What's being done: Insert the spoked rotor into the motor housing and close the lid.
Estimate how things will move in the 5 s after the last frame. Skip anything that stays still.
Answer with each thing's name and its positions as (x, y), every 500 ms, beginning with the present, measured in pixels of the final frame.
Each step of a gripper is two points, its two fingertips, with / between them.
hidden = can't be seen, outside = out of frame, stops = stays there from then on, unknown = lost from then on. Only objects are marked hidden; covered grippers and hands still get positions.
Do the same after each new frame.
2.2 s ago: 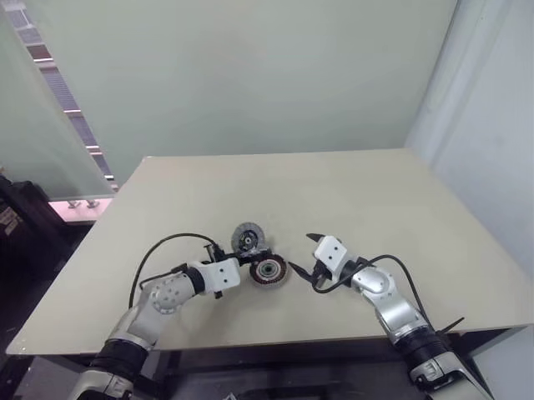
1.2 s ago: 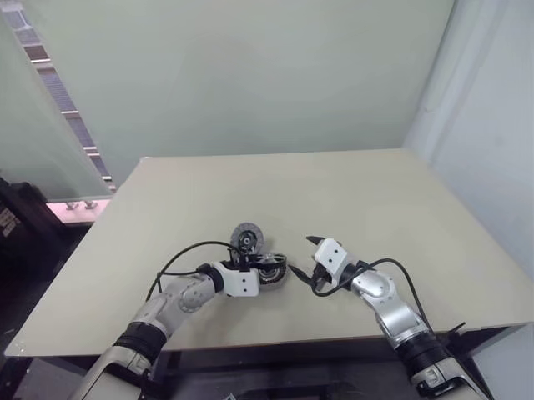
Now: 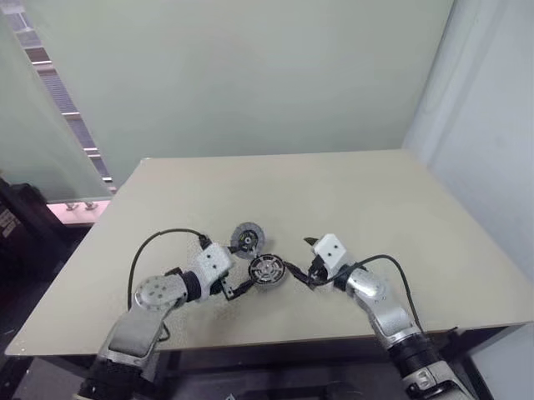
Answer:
spoked rotor: (267, 269) (267, 269) (266, 269) (266, 269) (267, 268) (268, 267) (275, 262) (272, 292) stops
round motor housing: (268, 272) (268, 272) (267, 272) (267, 271) (268, 271) (269, 271) (275, 265) (274, 295) stops
gray motor lid: (248, 239) (248, 239) (248, 239) (250, 238) (252, 237) (255, 236) (290, 233) (298, 262) (297, 264) (298, 265) (300, 267)
left gripper: (239, 248)/(254, 281) (209, 251)/(234, 259) (200, 259)/(228, 264) (204, 267)/(232, 272) (207, 271)/(234, 277) (209, 275)/(237, 283) (210, 275)/(238, 283) (217, 278)/(244, 285) (210, 278)/(237, 284) stops
right gripper: (284, 262)/(304, 239) (273, 277)/(282, 254) (279, 275)/(284, 260) (276, 276)/(281, 261) (272, 277)/(276, 262) (269, 277)/(271, 262) (275, 277)/(277, 261) (268, 308)/(274, 290) (264, 308)/(270, 289) (250, 306)/(260, 284) (272, 235)/(286, 220)

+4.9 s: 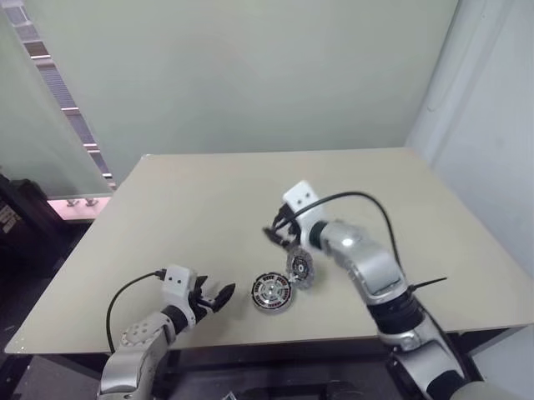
gray motor lid: (300, 267) (300, 267) (279, 289) (275, 292) stops
left gripper: (209, 276)/(235, 283) (209, 272)/(235, 281) (206, 268)/(233, 277) (207, 272)/(233, 283) (219, 279)/(238, 287) (231, 286)/(240, 288) (234, 288)/(241, 289) (236, 288)/(242, 289) (237, 288)/(243, 289) (256, 285)/(262, 287) (257, 284)/(263, 287)
right gripper: (264, 229)/(279, 214) (307, 256)/(311, 243) (279, 283)/(287, 267) (269, 276)/(283, 252) (271, 285)/(280, 256) (270, 302)/(274, 270) (269, 305)/(273, 273) (268, 303)/(271, 271) (266, 300)/(270, 270) (268, 301)/(272, 270) (273, 294)/(279, 265)

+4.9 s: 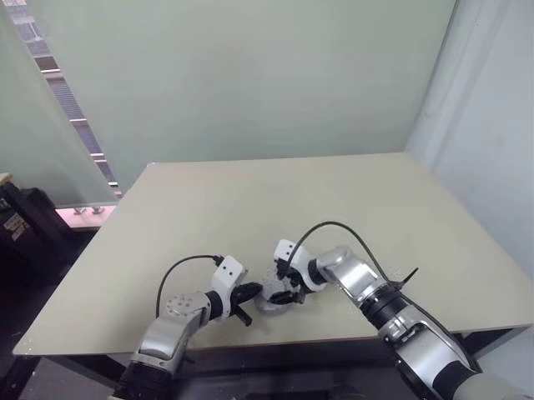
round motor housing: (274, 297) (274, 297) (273, 298) (272, 298) (271, 298) (264, 299) (262, 298) (258, 295) (249, 262) (243, 256) (240, 262)
gray motor lid: (274, 292) (274, 292) (273, 293) (272, 294) (270, 294) (263, 295) (259, 295) (255, 291) (248, 257) (242, 251) (239, 257)
left gripper: (257, 284)/(263, 287) (257, 284)/(263, 287) (256, 285)/(262, 288) (255, 286)/(260, 288) (255, 287)/(260, 289) (252, 284)/(257, 287) (243, 280)/(255, 288) (207, 265)/(212, 266) (217, 257)/(219, 262) (222, 249)/(223, 259) (235, 247)/(232, 262)
right gripper: (269, 300)/(275, 265) (289, 268)/(292, 267) (275, 288)/(282, 292) (272, 284)/(281, 293) (274, 287)/(281, 294) (275, 288)/(280, 294) (274, 288)/(279, 294) (271, 282)/(276, 290) (265, 253)/(270, 262) (260, 246)/(265, 255) (258, 250)/(262, 259)

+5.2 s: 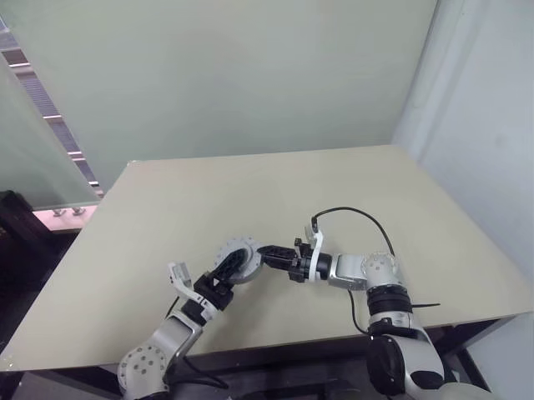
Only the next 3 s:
round motor housing: (239, 262) (239, 260) (233, 259) (189, 256) (189, 264) (182, 269) (179, 272)
gray motor lid: (239, 258) (238, 256) (232, 255) (188, 253) (187, 261) (180, 265) (178, 268)
left gripper: (244, 249)/(238, 265) (236, 247)/(234, 262) (228, 248)/(228, 262) (194, 247)/(190, 261) (196, 255)/(190, 269) (185, 261)/(178, 274) (174, 265)/(167, 278)
right gripper: (257, 250)/(261, 259) (256, 248)/(260, 258) (249, 248)/(255, 253) (249, 290)/(264, 260) (251, 296)/(265, 265) stops

